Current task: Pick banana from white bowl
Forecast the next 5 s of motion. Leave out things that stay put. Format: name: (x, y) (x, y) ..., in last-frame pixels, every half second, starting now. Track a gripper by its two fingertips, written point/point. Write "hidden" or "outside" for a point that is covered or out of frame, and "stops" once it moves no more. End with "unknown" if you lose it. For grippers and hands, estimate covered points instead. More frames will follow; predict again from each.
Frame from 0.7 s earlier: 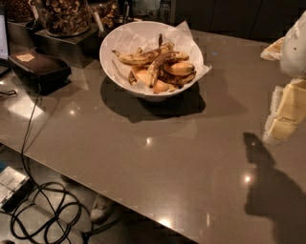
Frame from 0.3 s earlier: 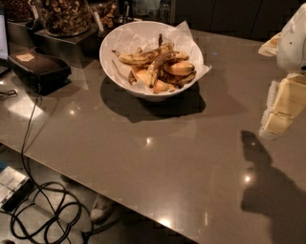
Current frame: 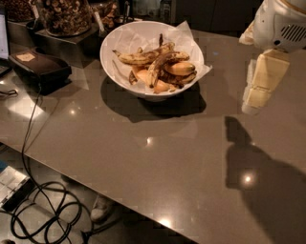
robot gripper: (249, 112)/(250, 89) (245, 108)/(247, 84) (232, 96)/(234, 73) (215, 80)/(215, 59) (200, 72)/(200, 53) (186, 68)/(187, 50) (174, 65)/(176, 47) (167, 64)/(169, 47) (165, 66)/(168, 48) (165, 70)/(168, 49) (166, 73)/(169, 51)

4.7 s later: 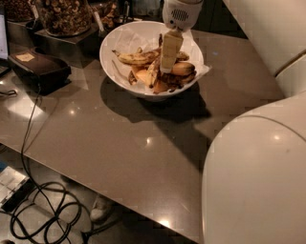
brown-spotted banana: (163, 62) (163, 62) (163, 62) (163, 62) (162, 65) (162, 66) (163, 65) (166, 58) (164, 56) (159, 55) (155, 56)
robot gripper: (165, 71)/(168, 50) (167, 74)/(169, 51) (168, 76)/(170, 52) (169, 77)/(171, 53) (170, 71)/(172, 55) (171, 70)/(173, 56) (173, 70)/(174, 56) (178, 62)/(179, 49) (178, 60)/(178, 47) (173, 59)/(174, 47) (169, 60)/(170, 47)

